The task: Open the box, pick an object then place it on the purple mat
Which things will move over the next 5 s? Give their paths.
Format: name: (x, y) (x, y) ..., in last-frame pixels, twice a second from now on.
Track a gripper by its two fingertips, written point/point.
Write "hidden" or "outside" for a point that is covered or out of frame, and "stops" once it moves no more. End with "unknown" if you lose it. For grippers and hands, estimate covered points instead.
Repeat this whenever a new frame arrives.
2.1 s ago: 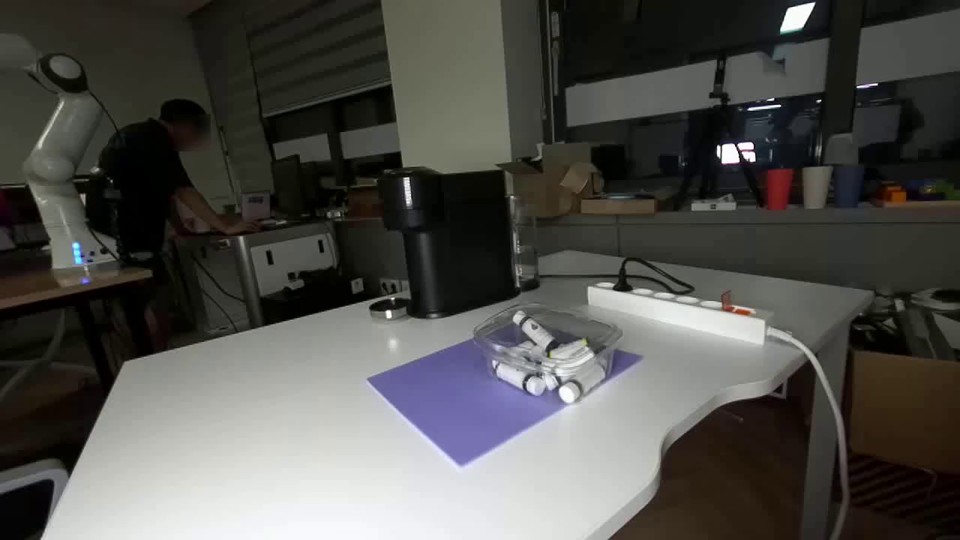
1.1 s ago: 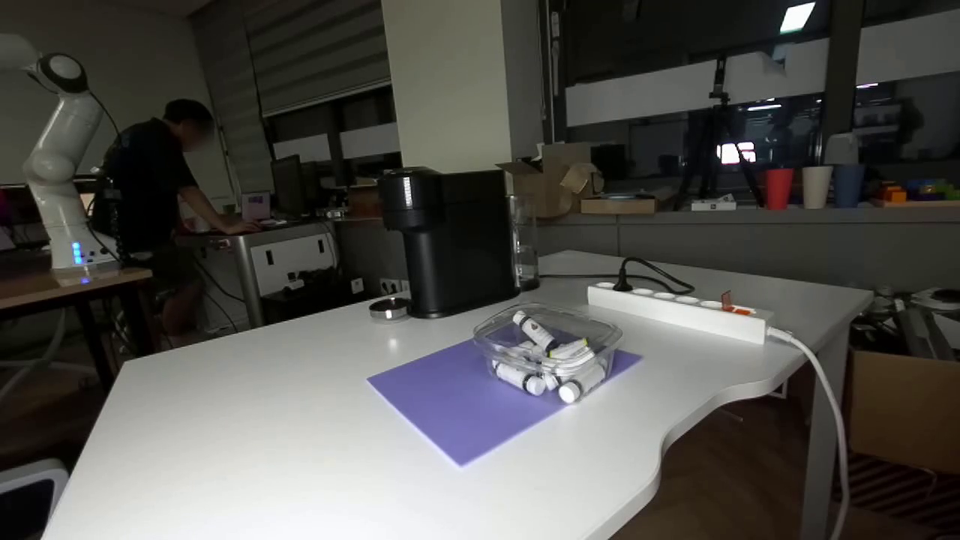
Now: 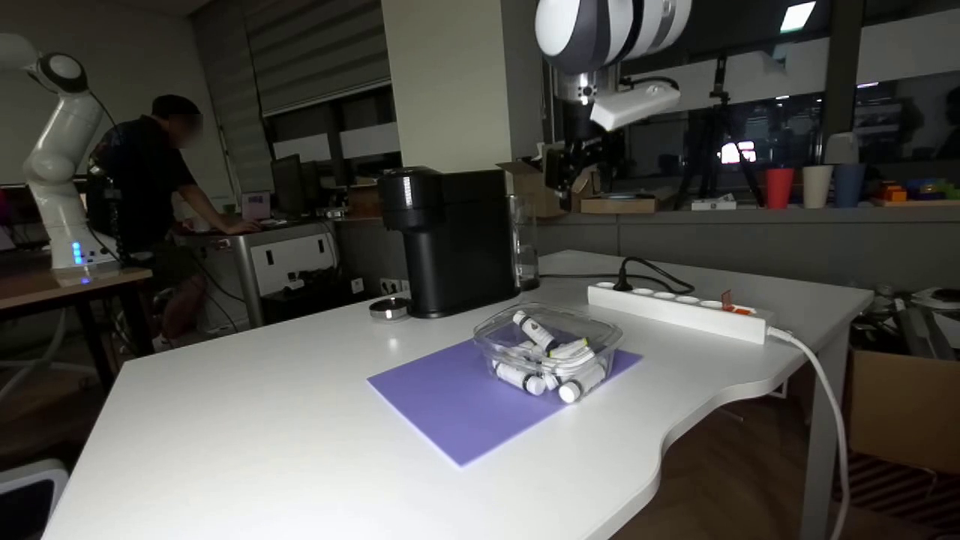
clear plastic lid: (546, 328) (546, 328) (546, 328) (546, 328) (545, 328) (540, 323) (503, 321) (462, 331) (458, 432) stops
gripper: (603, 193)/(567, 210) (609, 251)/(576, 271) (605, 264)/(571, 285) (607, 275)/(573, 297) (610, 286)/(573, 306) (611, 295)/(565, 304) (584, 284)/(534, 278) (551, 274)/(497, 248) (552, 289)/(496, 265) (555, 296)/(510, 289) (538, 308)/(503, 312)

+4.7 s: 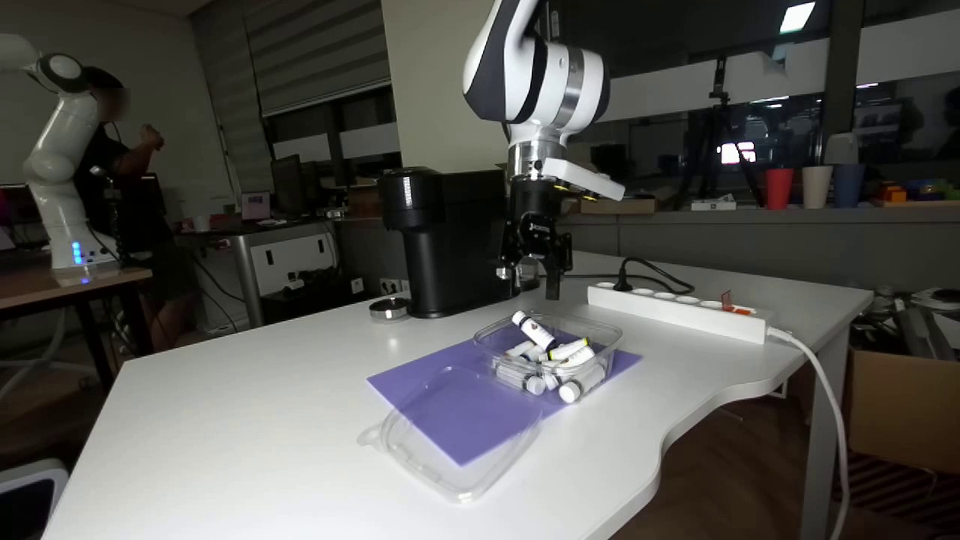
white glue stick with dark label: (535, 332) (535, 332) (538, 334) (531, 336) (531, 340) (533, 345) (534, 349) (533, 349) (532, 348) (529, 348) (523, 348)
gripper: (551, 299)/(511, 297) (537, 312)/(505, 319) (541, 317)/(513, 329) (538, 328)/(517, 339) (526, 332)/(519, 336) (533, 337)/(526, 341) (542, 335)/(524, 345) (555, 338)/(542, 350) (556, 337)/(543, 350) (545, 337)/(548, 350) (528, 332)/(542, 348)

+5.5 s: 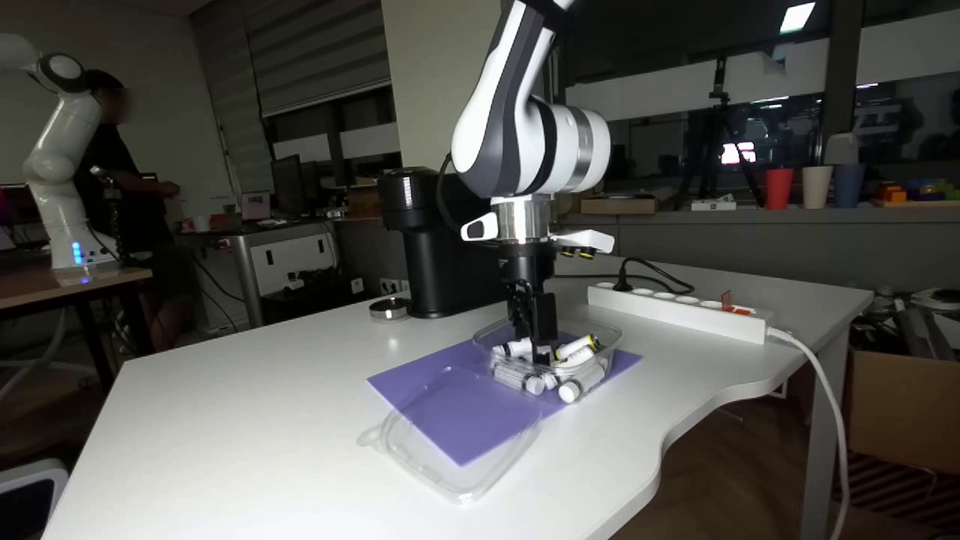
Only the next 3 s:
white glue stick with dark label: (518, 348) (519, 353) (499, 338) (474, 318) (450, 304) (428, 336) (406, 368)
gripper: (524, 351)/(542, 369) (522, 354)/(533, 366) (520, 355)/(527, 362) (498, 325)/(503, 331) (453, 305)/(455, 311) (424, 349)/(426, 358) (406, 355)/(410, 369)

